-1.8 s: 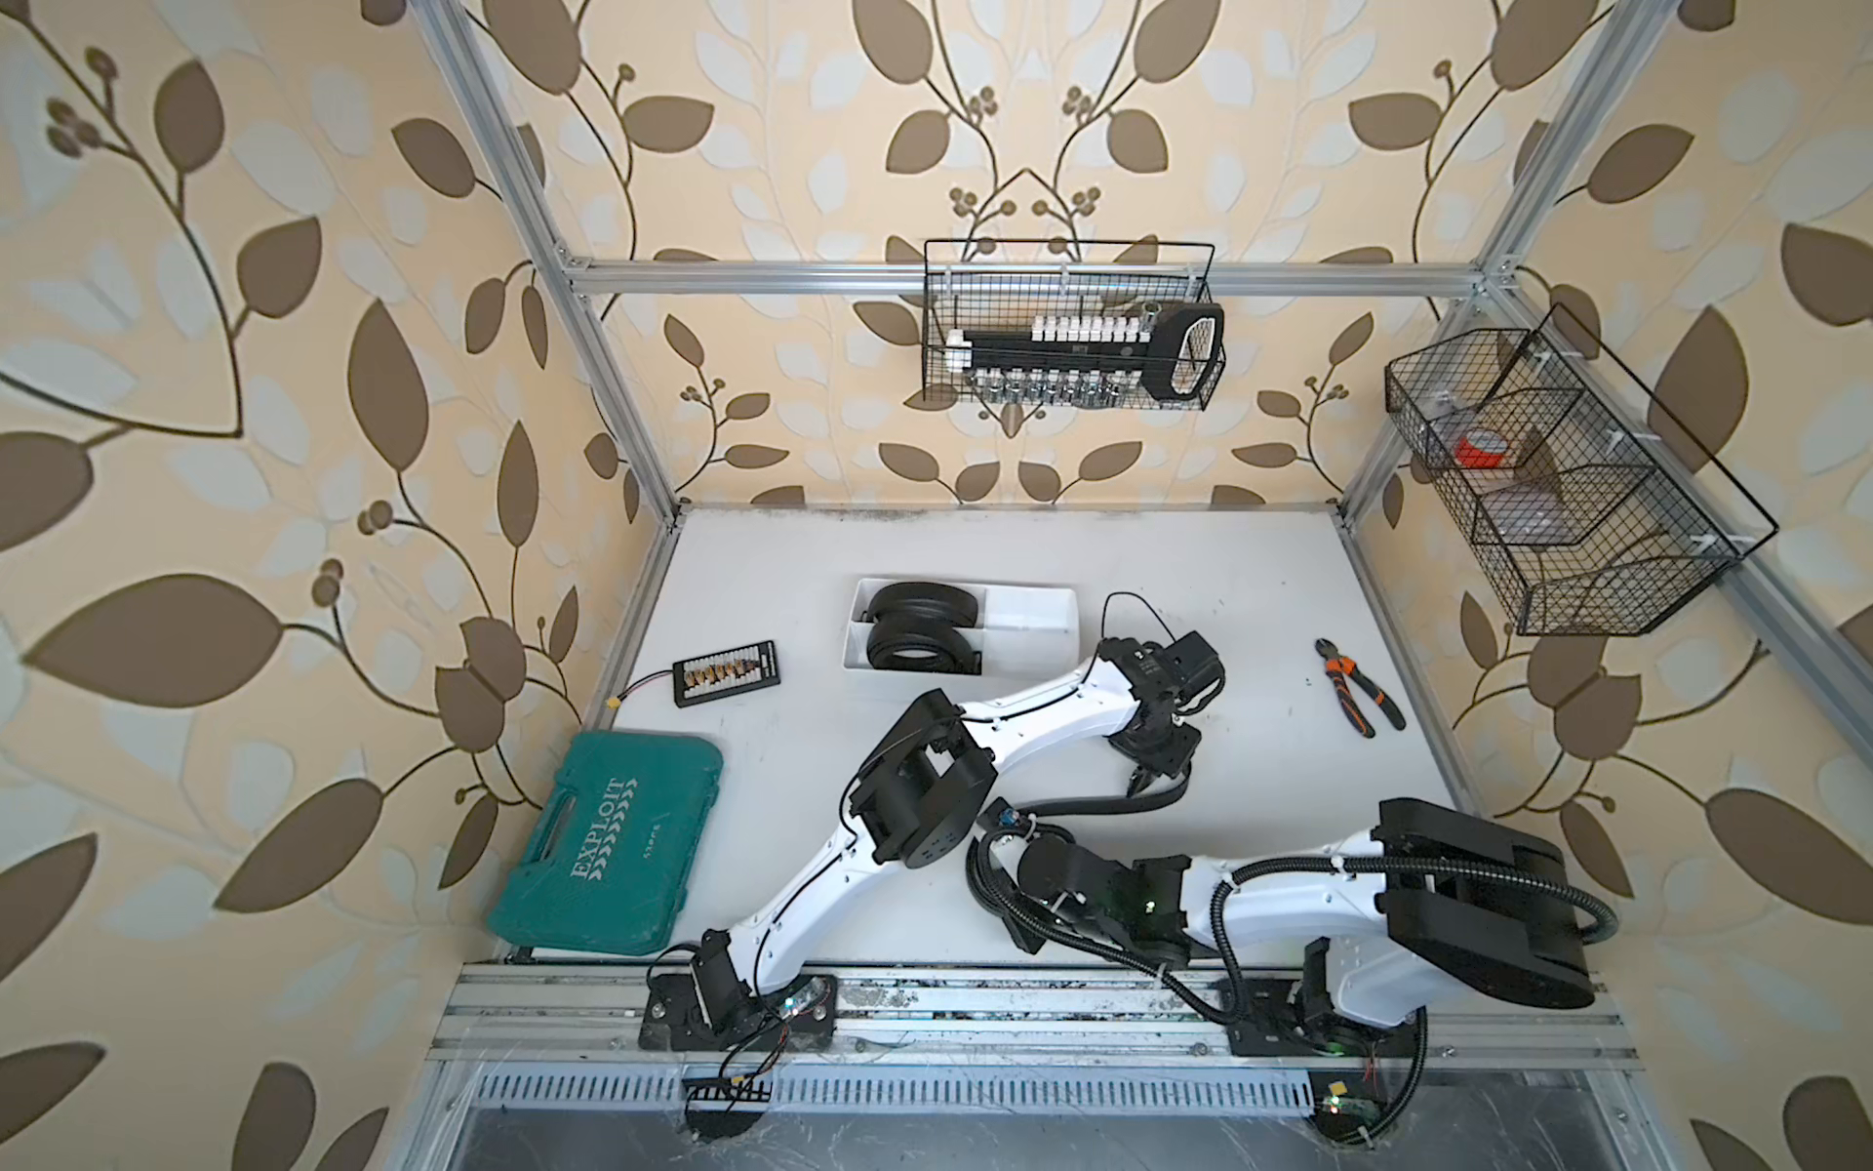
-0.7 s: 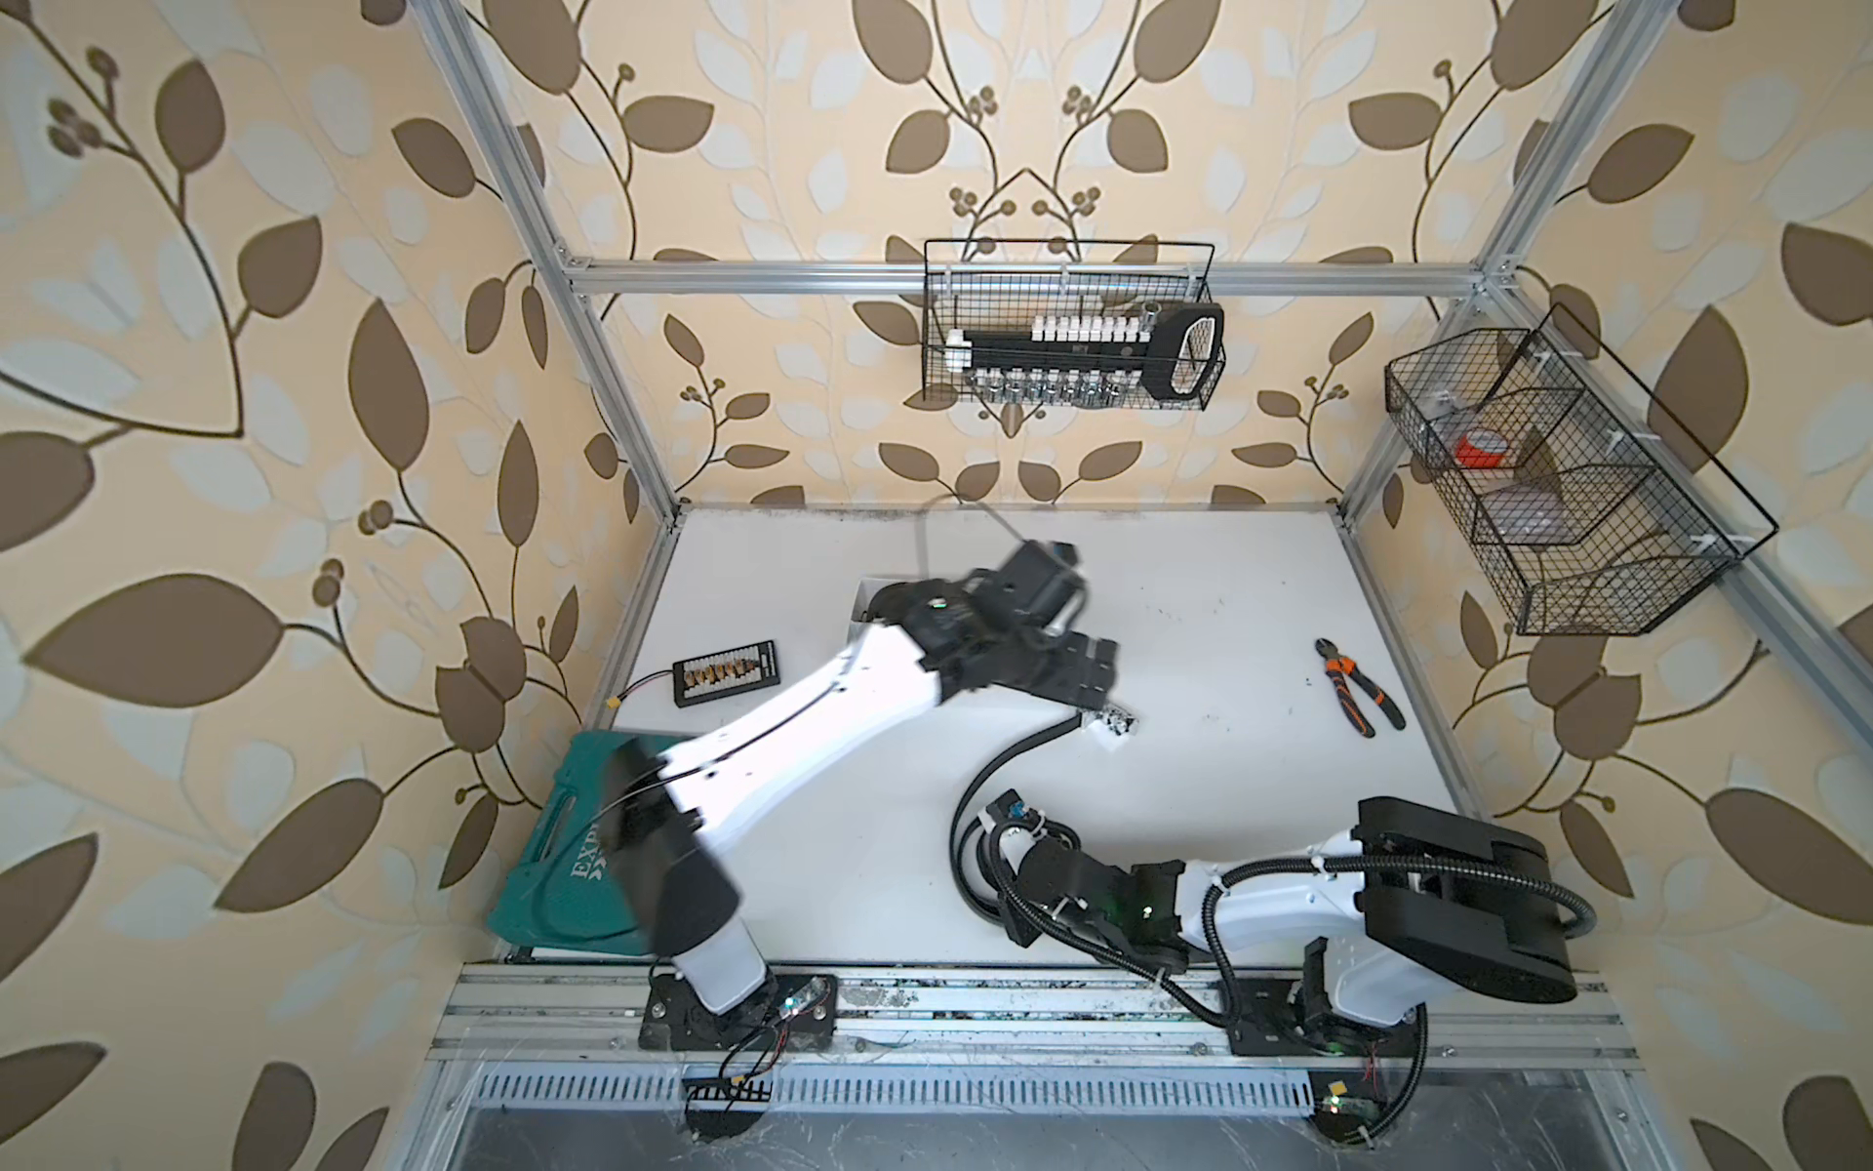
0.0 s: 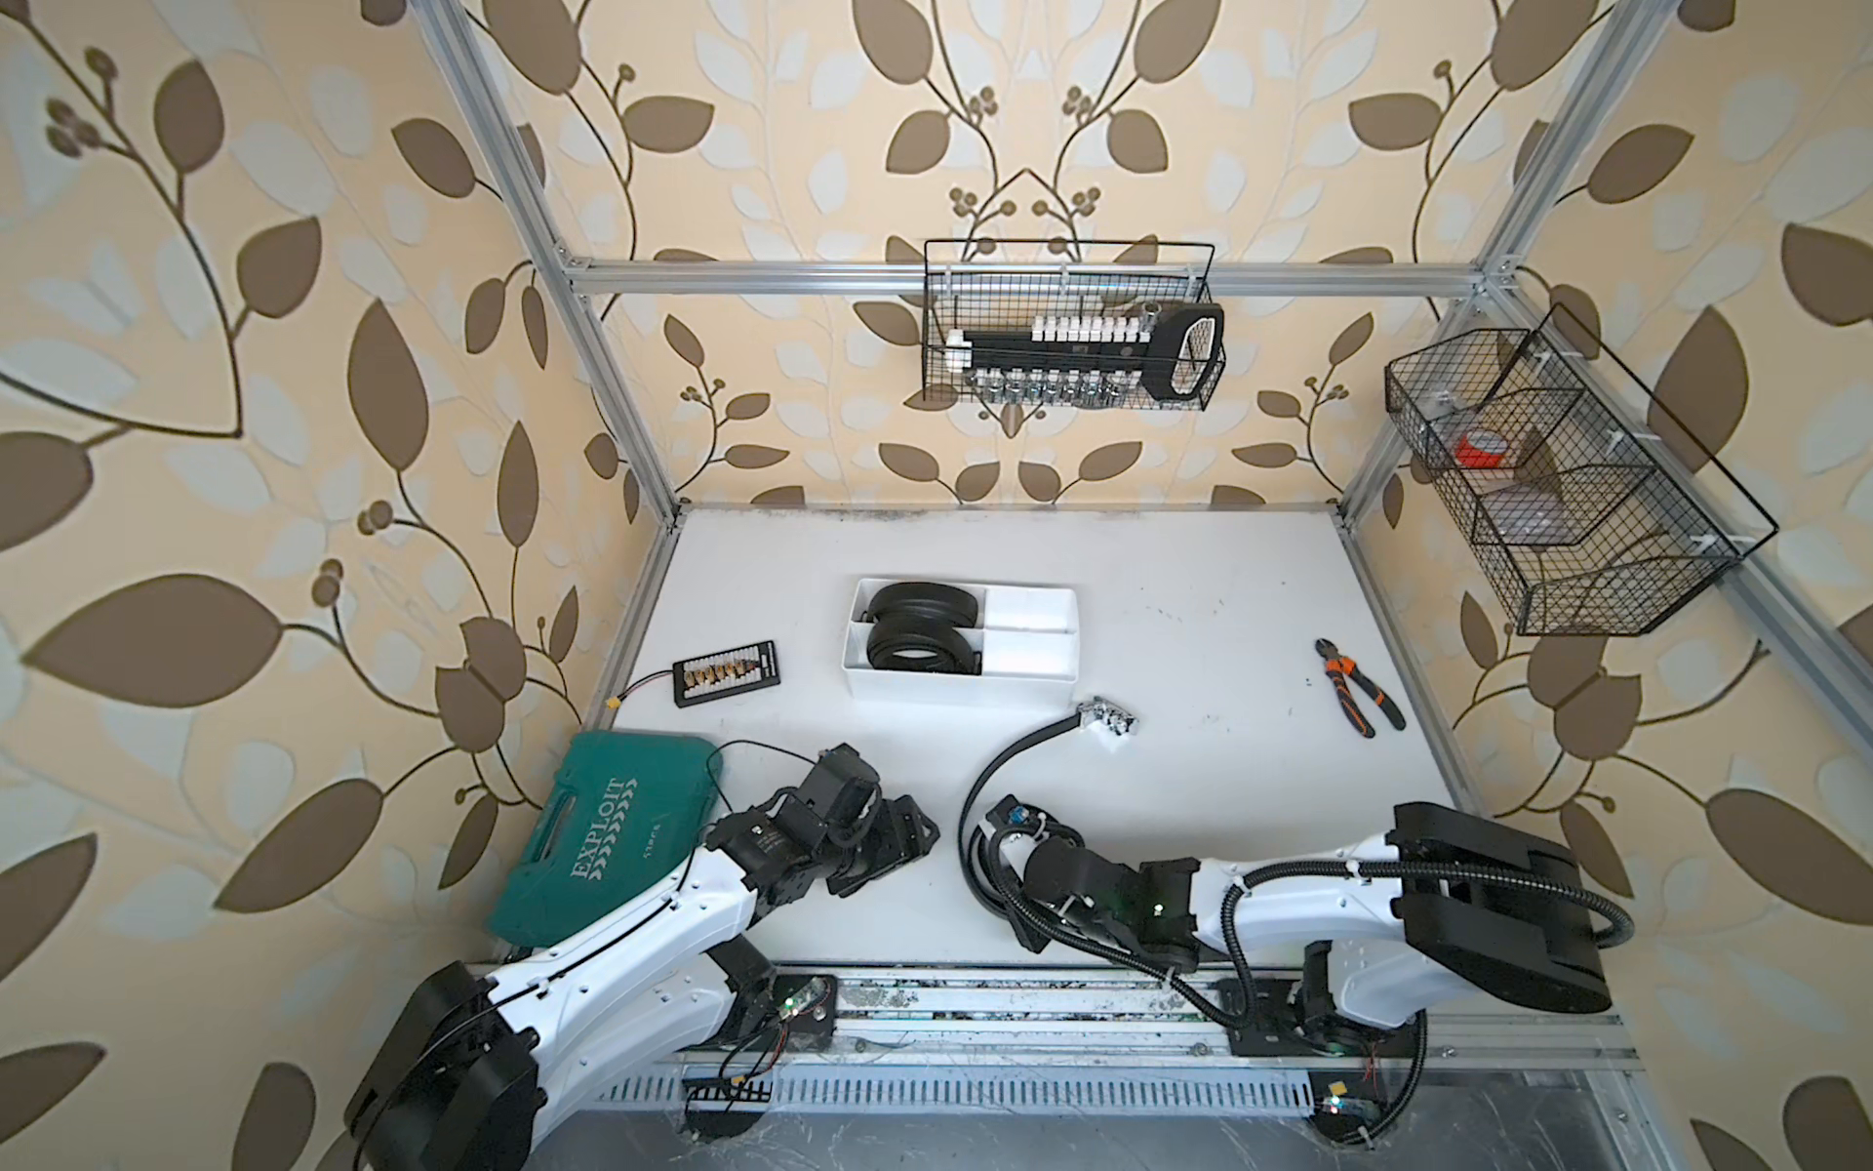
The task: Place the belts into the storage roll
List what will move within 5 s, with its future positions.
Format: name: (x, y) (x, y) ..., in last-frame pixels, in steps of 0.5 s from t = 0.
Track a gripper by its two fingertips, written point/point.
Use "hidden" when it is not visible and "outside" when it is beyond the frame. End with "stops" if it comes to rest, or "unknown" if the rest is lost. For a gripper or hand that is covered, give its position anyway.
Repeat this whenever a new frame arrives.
black belt with silver buckle: (1018, 826) (1016, 834) (1018, 837) (1024, 835) (1027, 840) (1038, 846) (1048, 861) (1056, 844) (1067, 829) (1076, 812) (1080, 797)
robot's left gripper: (886, 857)/(935, 831) (942, 859)/(978, 840) (961, 868)/(989, 858) (976, 861)/(988, 860) (977, 860)/(986, 860) (985, 848)/(993, 852) (1009, 854)/(1016, 862) (1004, 826)/(1011, 833) (993, 800)/(1000, 807) (1002, 782)/(1010, 787) (1008, 772)/(1016, 775)
robot's right gripper: (995, 881)/(996, 880) (984, 901)/(985, 900) (981, 900)/(982, 898) (987, 903)/(987, 901) (999, 869)/(1026, 829) (1079, 743)/(1138, 720) (1082, 721)/(1129, 707) (1108, 751)/(1137, 748) (1097, 773)/(1134, 774) (1112, 778)/(1128, 778) (1097, 799)/(1119, 797)

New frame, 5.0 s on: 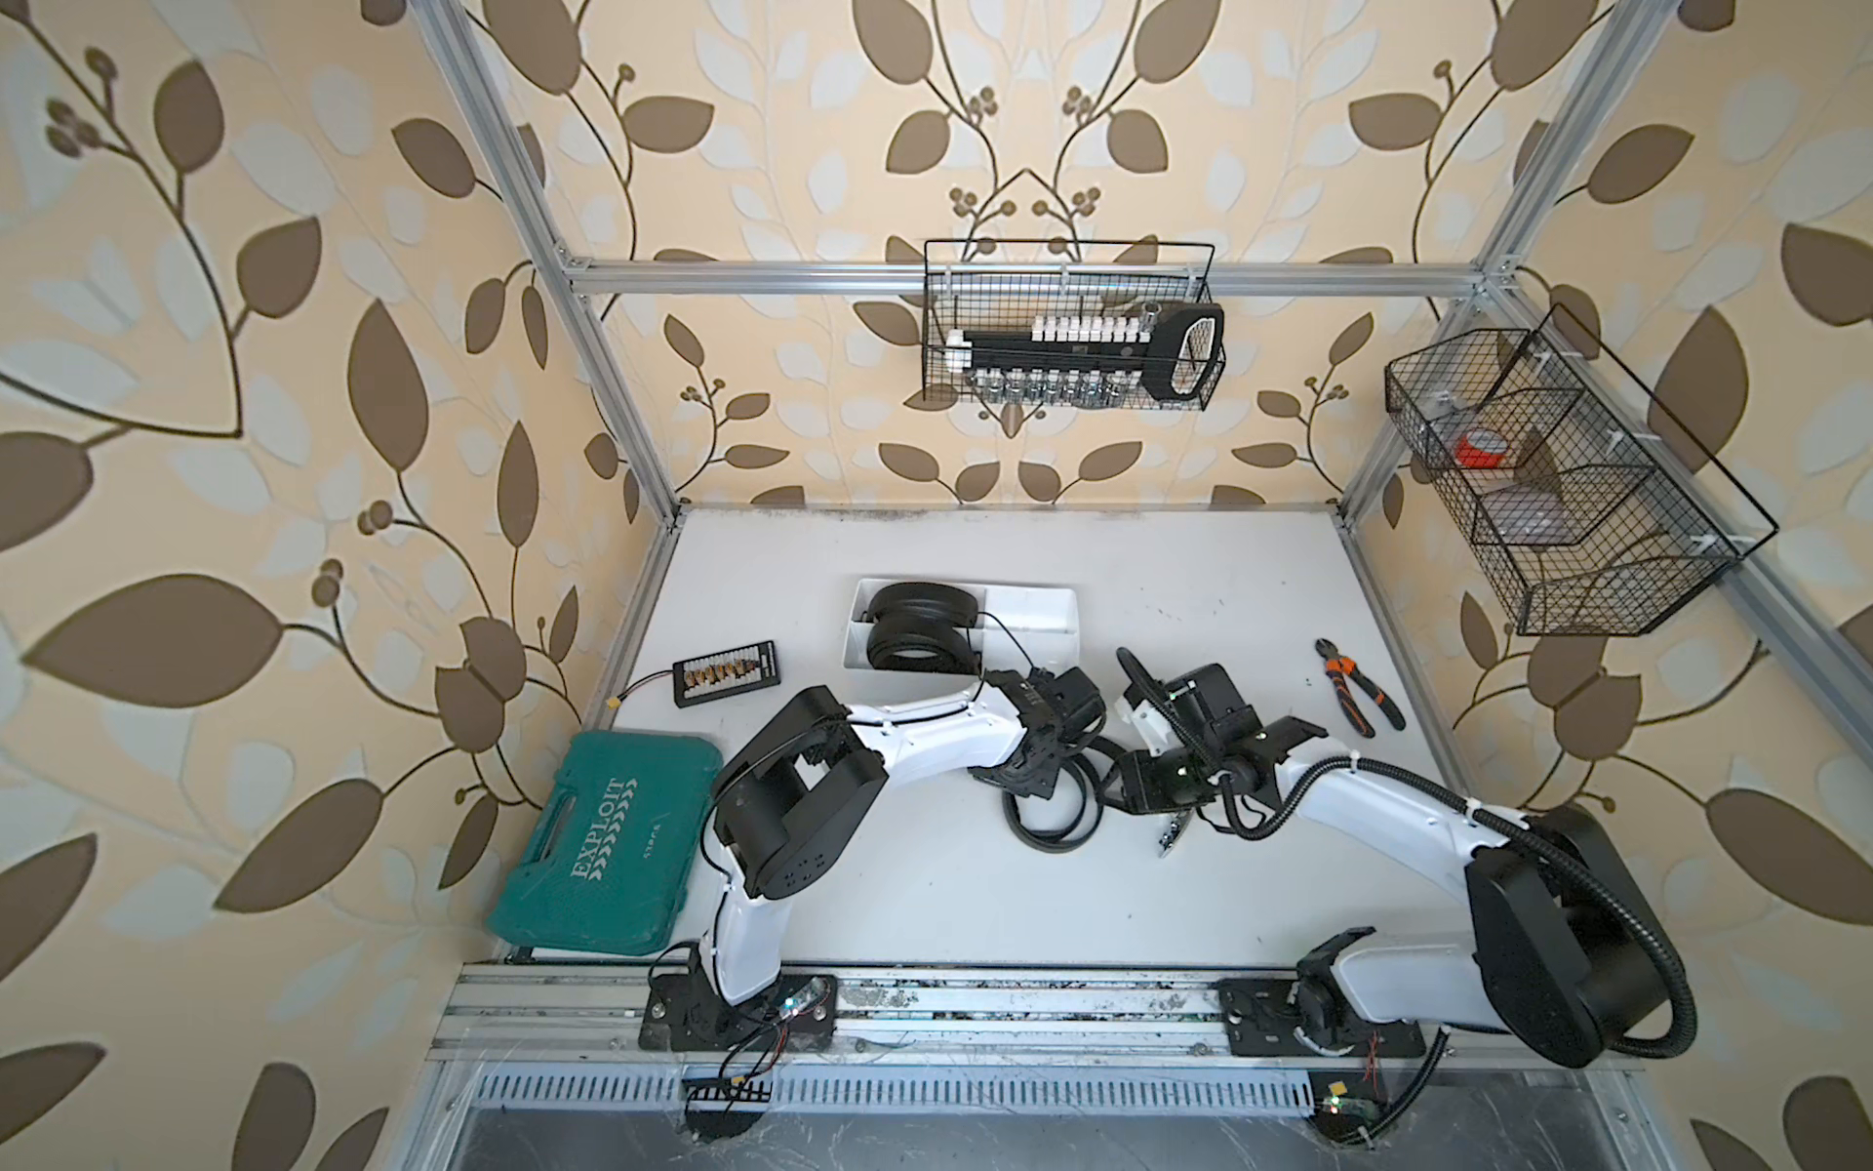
robot's right gripper: (1097, 796)/(1121, 794) (1106, 758)/(1143, 753) (1122, 763)/(1124, 763) (1139, 755)/(1140, 755) (1148, 753)/(1150, 753) (1153, 752)/(1155, 752) (1155, 754)/(1156, 754) (1155, 756)/(1156, 756) (1166, 757)/(1168, 757) (1173, 754)/(1174, 754) (1185, 750)/(1187, 751)

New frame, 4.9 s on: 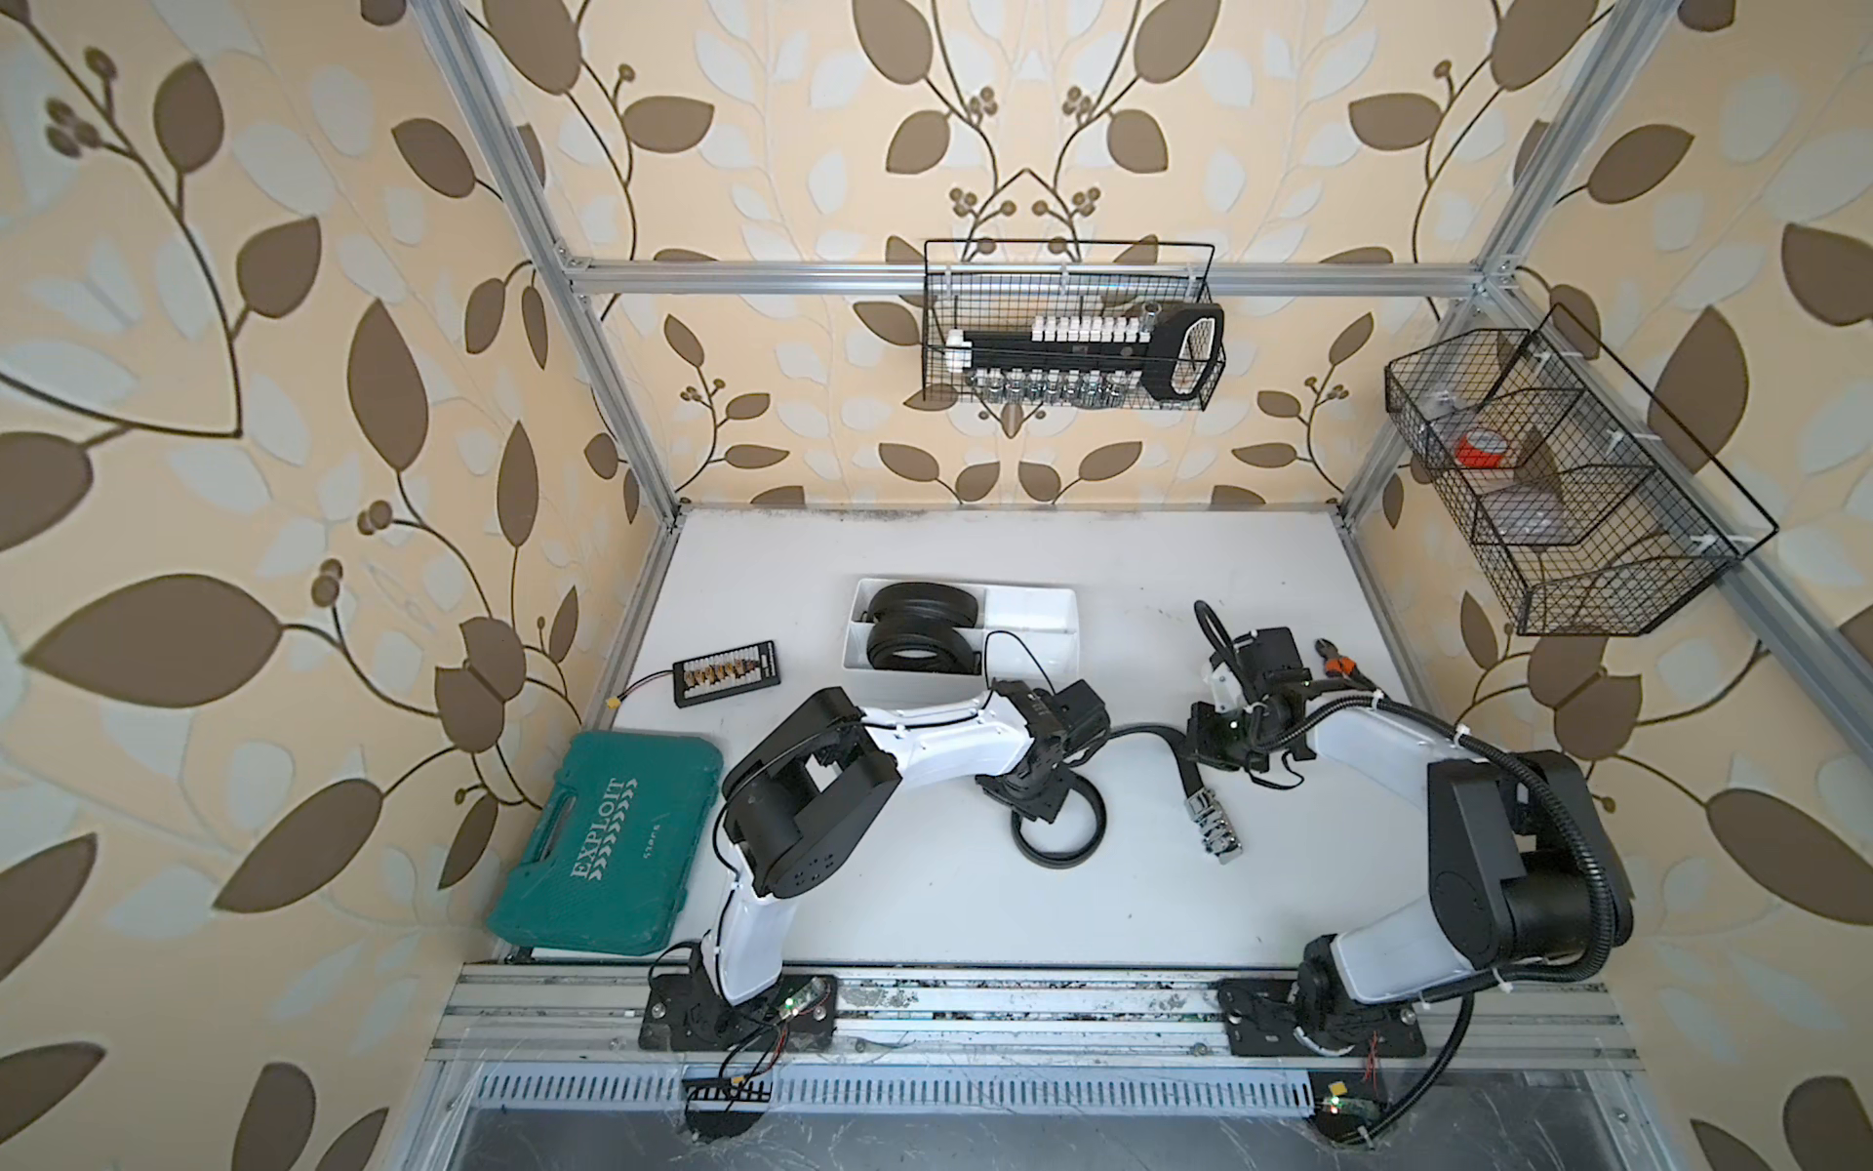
black belt with silver buckle: (1103, 802) (1084, 804) (1075, 805) (1074, 813) (1078, 815) (1085, 811) (1106, 791) (1127, 782) (1135, 769) stops
robot's left gripper: (1017, 796)/(1029, 803) (1000, 784)/(1008, 788) (995, 785)/(1003, 790) (1003, 778)/(1011, 782) (1009, 784)/(1018, 786) (998, 793)/(1047, 797) (1084, 832)/(1156, 874) (1092, 828)/(1159, 875) (1038, 795)/(1098, 839) (1014, 750)/(1069, 796) (978, 777)/(1046, 812)
robot's right gripper: (1184, 750)/(1186, 751) (1125, 780)/(1164, 784) (1075, 717)/(1126, 726) (1066, 777)/(1105, 785) (1059, 796)/(1086, 798) (1088, 789)/(1095, 789) (1127, 764)/(1134, 765) (1155, 763)/(1162, 764) (1165, 763)/(1172, 764) stops

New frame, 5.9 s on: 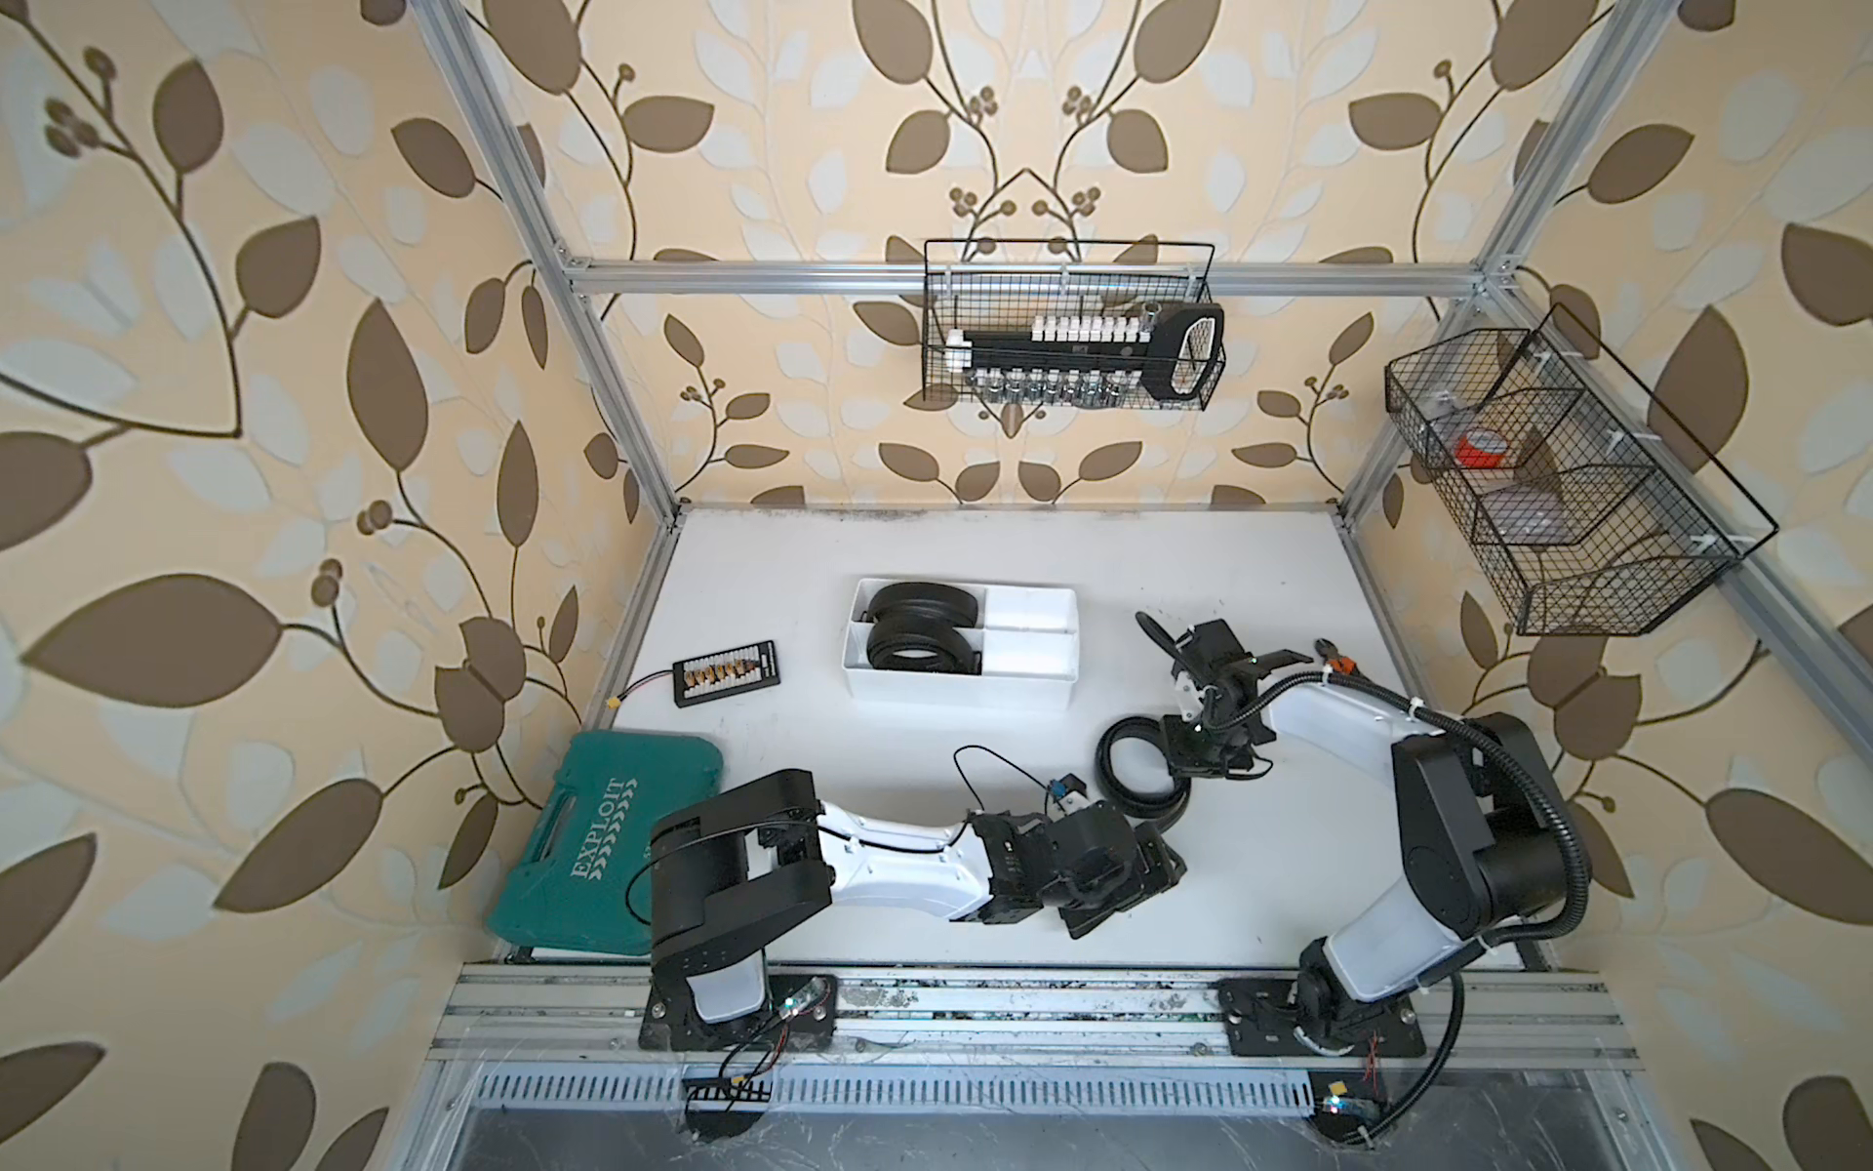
black belt with silver buckle: (1141, 767) (1137, 765) (1130, 762) (1125, 763) (1124, 766) (1107, 780) (1081, 795) (1044, 769) (1016, 761) stops
robot's left gripper: (1116, 898)/(1179, 861) (1103, 843)/(1150, 791) (1076, 804)/(1127, 760) (1073, 803)/(1115, 776) (1078, 801)/(1100, 789) (1060, 791)/(1081, 788) (1022, 809)/(1044, 810) (987, 767)/(1009, 770) (955, 759)/(978, 762) stops
robot's right gripper: (1172, 771)/(1179, 771) (1171, 771)/(1179, 771) (1158, 767)/(1165, 767) (1154, 766)/(1161, 766) (1153, 772)/(1160, 771) (1138, 770)/(1155, 769) (1107, 740)/(1158, 736) (1047, 862)/(1094, 786) (1009, 847)/(1026, 766) (1007, 812)/(1001, 754) (1011, 796)/(1006, 773)

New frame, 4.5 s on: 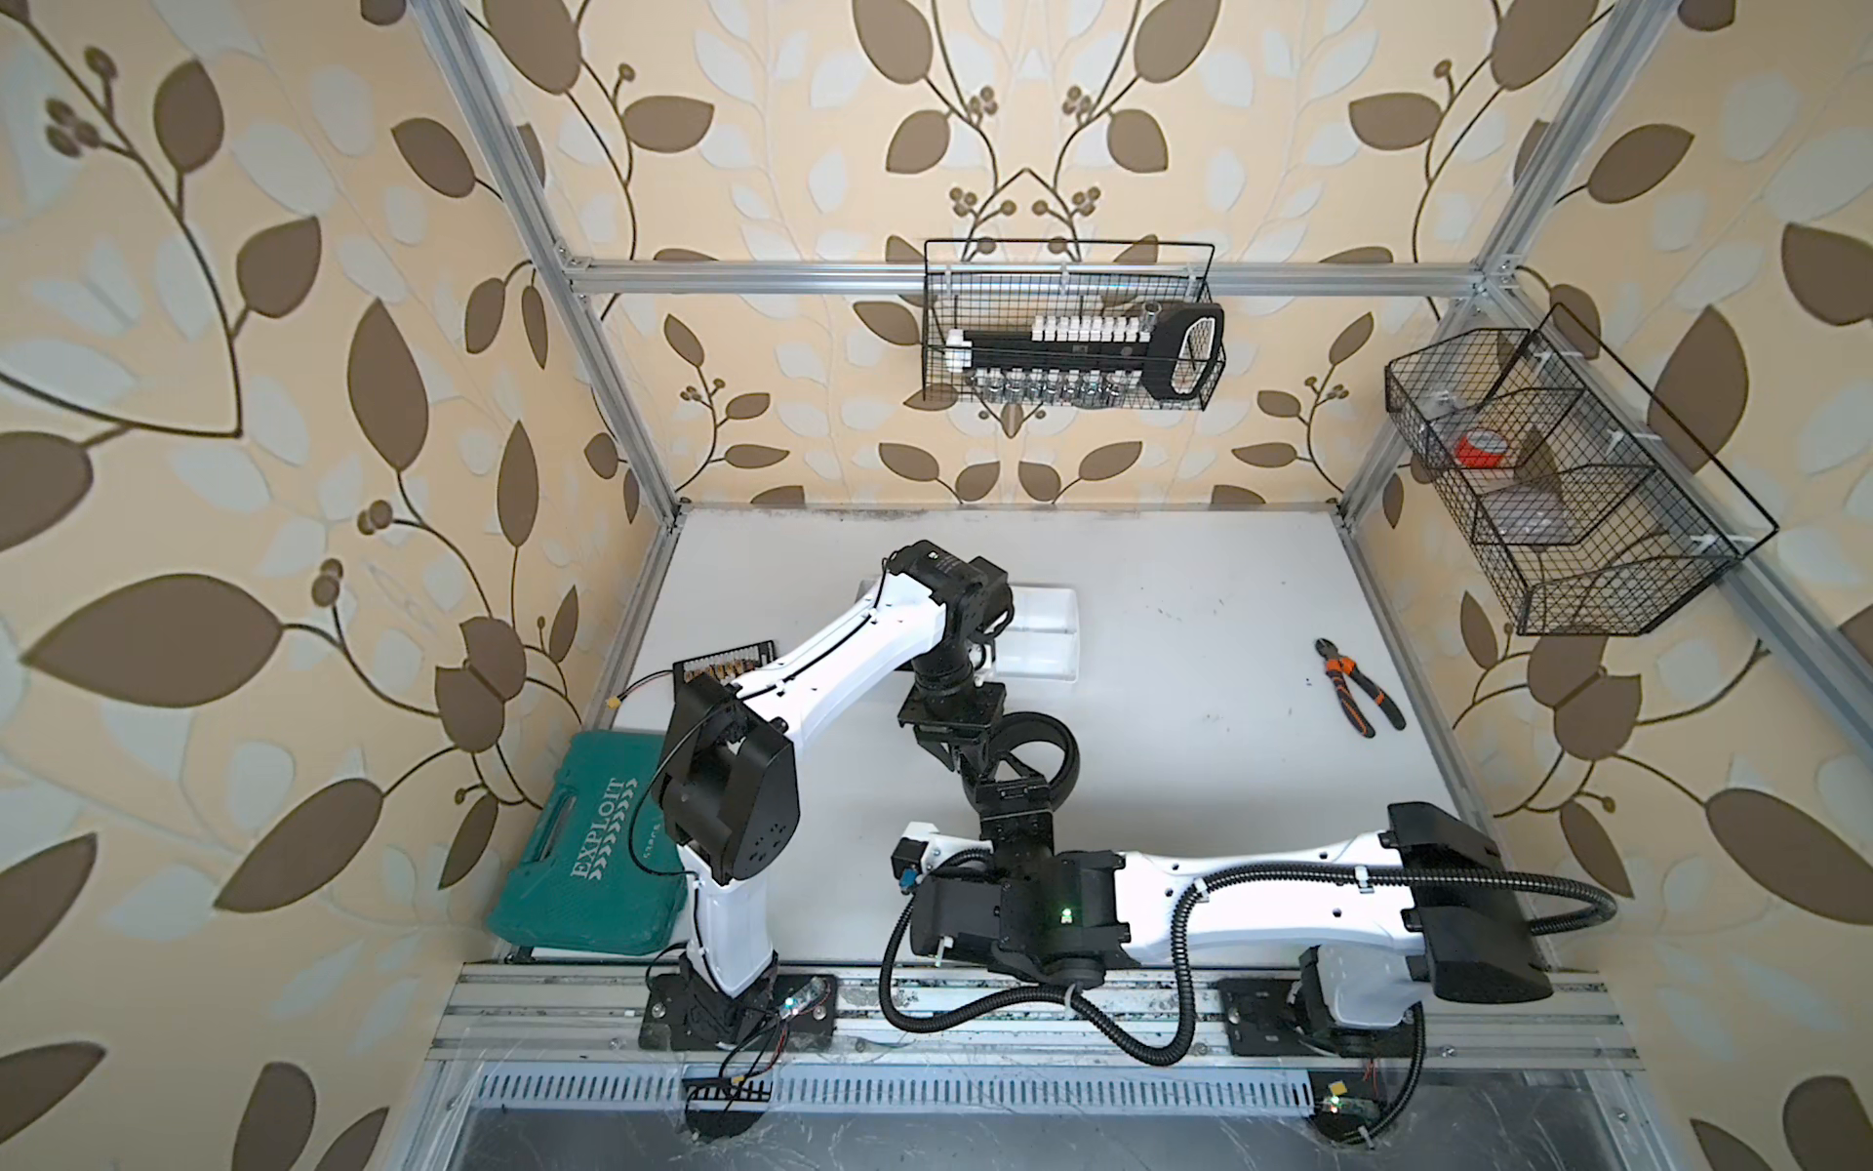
black belt with silver buckle: (1018, 764) (1021, 764) (1048, 745) (1064, 701) (1057, 664) (1045, 630) (1041, 598) (1039, 592) (1035, 598) stops
robot's left gripper: (960, 769)/(982, 771) (960, 769)/(982, 771) (933, 666)/(1005, 653) (823, 649)/(886, 618) (827, 699)/(890, 671) (834, 706)/(897, 678) stops
robot's right gripper: (1007, 812)/(1001, 754) (1011, 796)/(1006, 773) (1022, 794)/(1024, 768) (1083, 703)/(1098, 679) (1042, 663)/(1055, 642) (1039, 644)/(1048, 624) (1037, 581)/(1045, 560) (1038, 591)/(1043, 572) (1034, 605)/(1036, 586) (1032, 611)/(1035, 593) (1030, 618)/(1032, 601)

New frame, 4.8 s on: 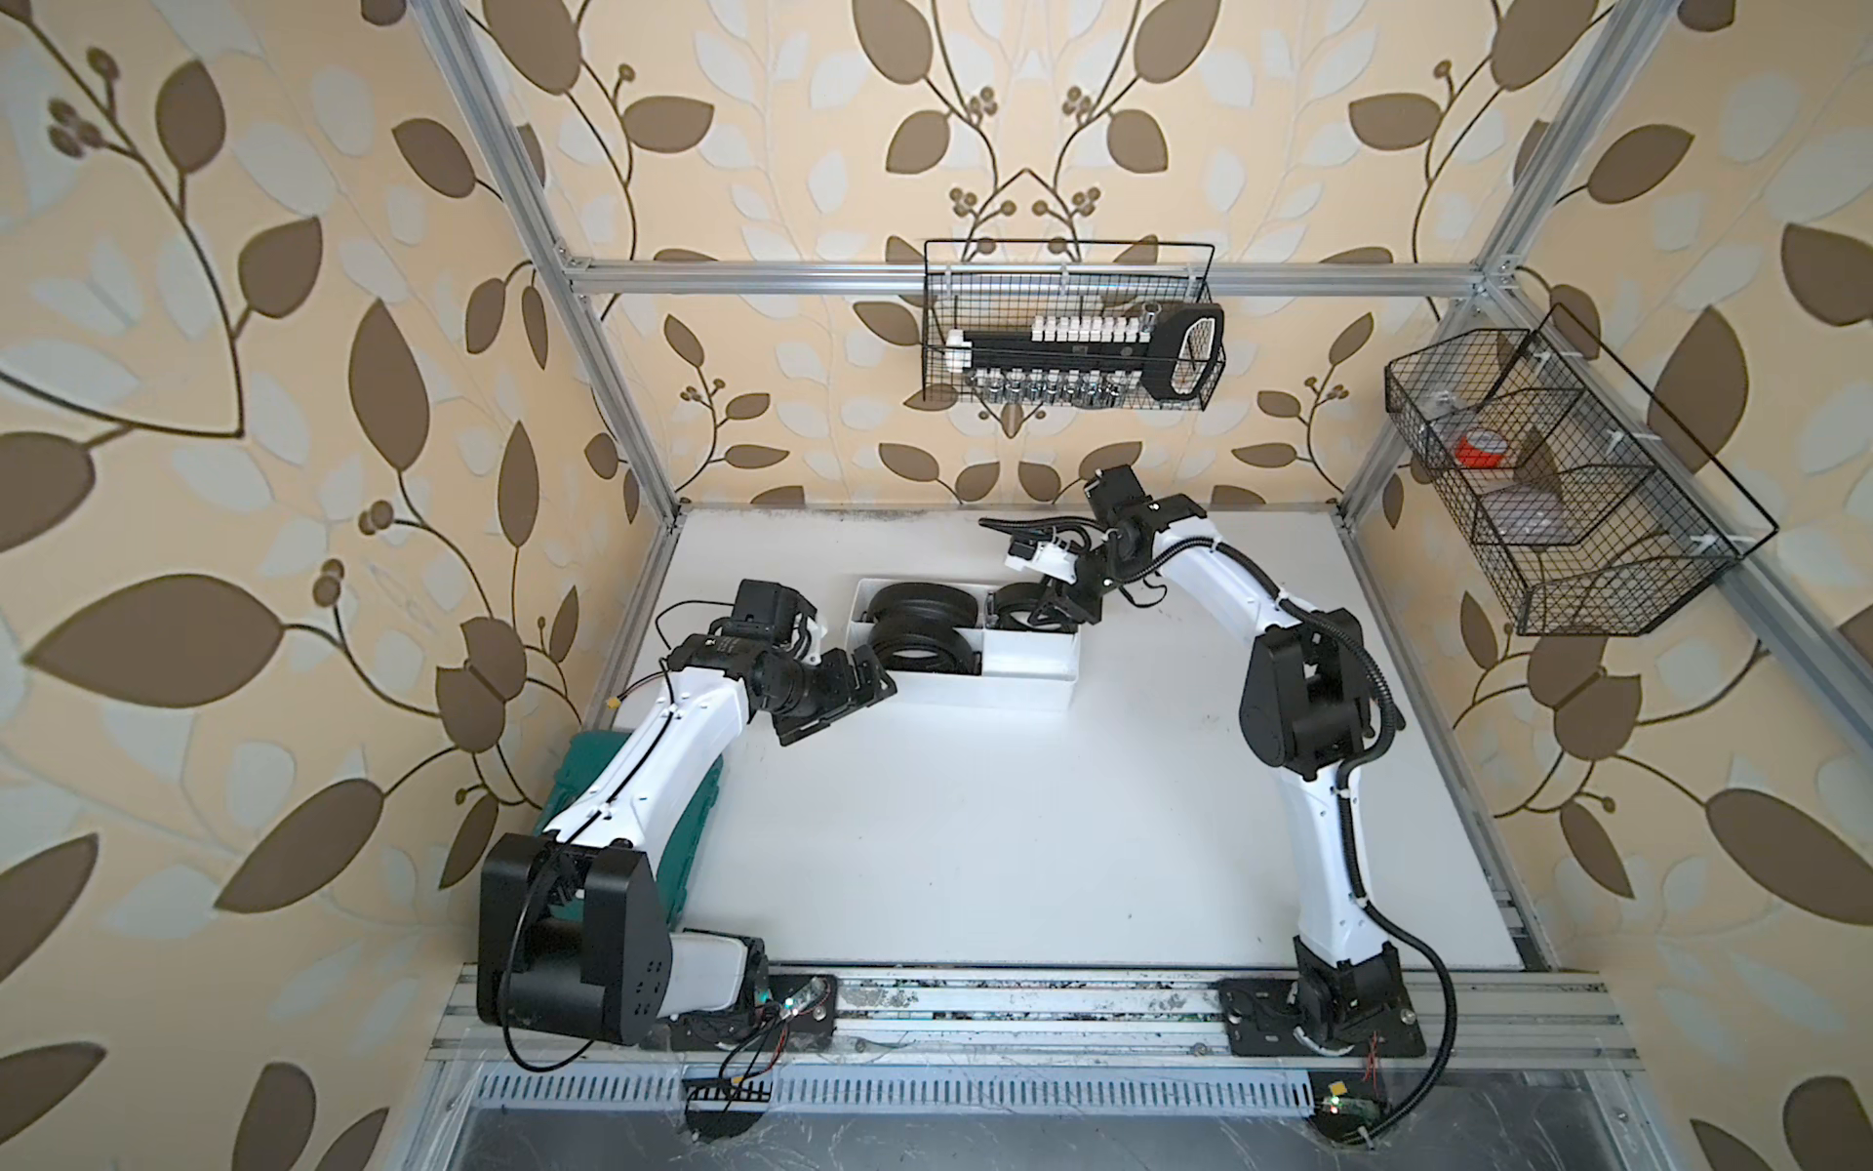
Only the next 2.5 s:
robot's left gripper: (831, 718)/(892, 688) (831, 718)/(892, 688) (831, 715)/(892, 686) (760, 689)/(831, 665) (749, 708)/(820, 700) (759, 692)/(827, 687)
robot's right gripper: (1030, 618)/(1033, 601) (1029, 629)/(1033, 604) (1037, 585)/(1053, 529) (1139, 621)/(1205, 595) (1241, 670)/(1319, 679) (1223, 695)/(1298, 700)

